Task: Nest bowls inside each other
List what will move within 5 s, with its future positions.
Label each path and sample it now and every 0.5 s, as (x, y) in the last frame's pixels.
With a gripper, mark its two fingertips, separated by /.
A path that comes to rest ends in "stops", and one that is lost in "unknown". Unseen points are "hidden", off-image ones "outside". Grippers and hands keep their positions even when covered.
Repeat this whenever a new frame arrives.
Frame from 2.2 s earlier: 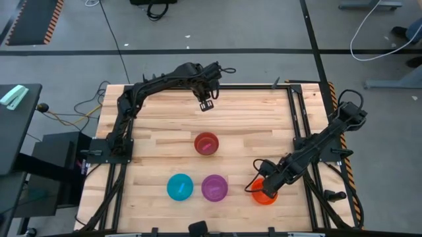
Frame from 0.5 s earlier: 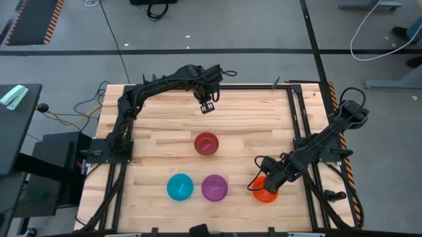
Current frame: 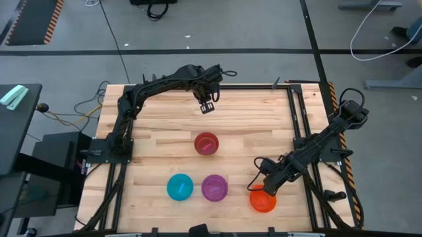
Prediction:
orange bowl: (263, 199) (263, 199) (264, 197) (260, 189) (254, 177) (238, 154) (222, 138) (212, 132) (210, 139) (212, 144) (214, 144)
robot's left gripper: (206, 99)/(207, 100) (206, 99)/(206, 100) (207, 100)/(207, 101) (206, 104)/(206, 105) (199, 115)/(199, 115) (190, 104)/(190, 104) (182, 93)/(182, 93) (178, 85)/(178, 86) (176, 82)/(176, 82) (176, 86)/(177, 87) (177, 98)/(177, 98)
robot's right gripper: (270, 180)/(270, 179) (269, 188)/(270, 186) (269, 186)/(270, 185) (268, 180)/(268, 179) (260, 166)/(260, 166) (242, 143)/(242, 143) (227, 120)/(227, 120) (214, 121)/(214, 121) (212, 129)/(212, 129) (214, 134)/(214, 134) (216, 135)/(216, 134)

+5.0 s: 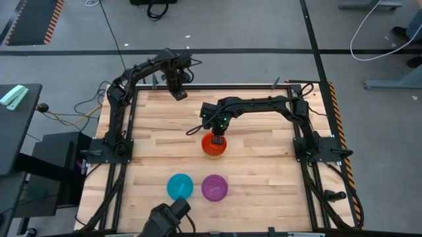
robot's left gripper: (177, 98)/(177, 98) (184, 106)/(184, 106) (187, 119)/(187, 120) (190, 143)/(190, 144) (189, 157)/(189, 158) (184, 165)/(184, 166) (174, 165)/(175, 166) (179, 164)/(179, 165) (178, 174)/(178, 175) stops
robot's right gripper: (216, 135)/(216, 134) (219, 132)/(219, 131) (231, 124)/(231, 122) (255, 134)/(255, 132) (259, 145)/(259, 143) (259, 153)/(259, 151) (260, 158)/(260, 156) (262, 163)/(262, 161) stops

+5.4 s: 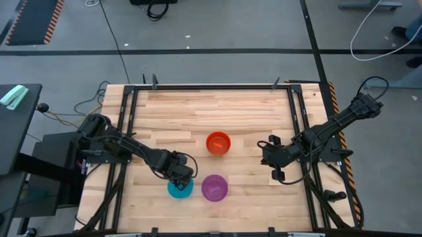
blue bowl: (180, 186) (180, 185) (179, 185) (179, 184) (179, 184) (180, 184) (184, 178) (191, 167) (198, 157) (208, 144) (214, 137)
robot's left gripper: (175, 176)/(177, 178) (175, 176)/(177, 178) (175, 175)/(176, 177) (176, 173)/(178, 175) (174, 171)/(176, 172) (175, 173)/(176, 174) (174, 175)/(175, 175) (176, 172)/(176, 172) (193, 148)/(193, 148) (204, 127)/(205, 128) (210, 129)/(210, 129)

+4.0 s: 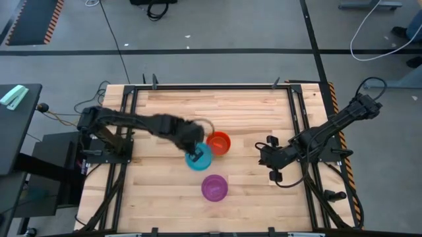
blue bowl: (198, 157) (208, 144) (214, 137) (216, 141) (210, 140) (212, 142) (212, 144) (212, 145) (214, 147) stops
robot's left gripper: (193, 148)/(193, 148) (204, 127)/(205, 128) (210, 129)/(210, 129) (210, 134)/(210, 134) (203, 133)/(203, 133) (205, 136)/(206, 136) (204, 138)/(204, 138) (205, 139)/(206, 139) (207, 140)/(209, 142) (208, 139)/(210, 141) (213, 127)/(216, 130)
robot's right gripper: (260, 164)/(259, 162) (259, 165)/(259, 163) (259, 164)/(259, 163) (258, 164)/(258, 164) (258, 163)/(258, 163) (258, 163)/(258, 163) (257, 163)/(257, 162) (257, 163)/(257, 162) (257, 163)/(257, 162) (257, 167)/(257, 166) (251, 170)/(251, 169)

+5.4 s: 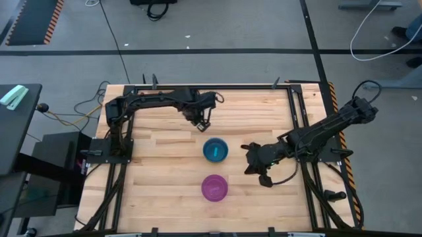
purple bowl: (214, 188) (214, 188) (214, 188) (214, 188) (214, 188) (215, 187) (218, 186) (220, 185) (220, 185) (221, 183) (223, 183)
robot's left gripper: (194, 119)/(197, 122) (181, 132)/(182, 135) (174, 149)/(175, 150) (170, 161)/(171, 162) (166, 171)/(167, 172) stops
robot's right gripper: (246, 174)/(245, 174) (237, 179)/(237, 178) (230, 178)/(229, 177) (226, 173)/(226, 172) (225, 177)/(225, 175) (222, 183)/(222, 180) (220, 177)/(220, 175) (222, 174)/(222, 171) (223, 173)/(223, 170) stops

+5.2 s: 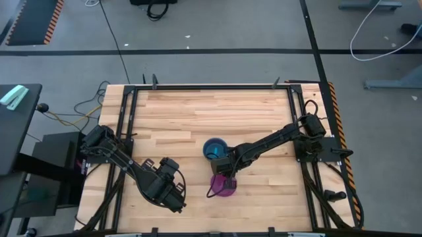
purple bowl: (224, 184) (224, 182) (228, 181) (221, 167) (216, 144) (216, 143) (216, 142) (215, 146) stops
robot's left gripper: (167, 174)/(167, 174) (168, 172)/(168, 173) (169, 173)/(170, 174) (165, 178)/(165, 179) (165, 178)/(165, 179) (168, 175)/(168, 176) (169, 175)/(169, 175) (169, 174)/(169, 175) (169, 174)/(169, 174) (169, 174)/(170, 175) (176, 164)/(176, 164)
robot's right gripper: (224, 173)/(224, 171) (224, 171)/(224, 171) (226, 168)/(226, 168) (220, 154)/(220, 153) (217, 134)/(217, 134) (218, 132)/(218, 132) (217, 133)/(217, 133) (216, 137)/(216, 137) (215, 138)/(215, 136) (215, 138)/(215, 135) (213, 136)/(213, 134)

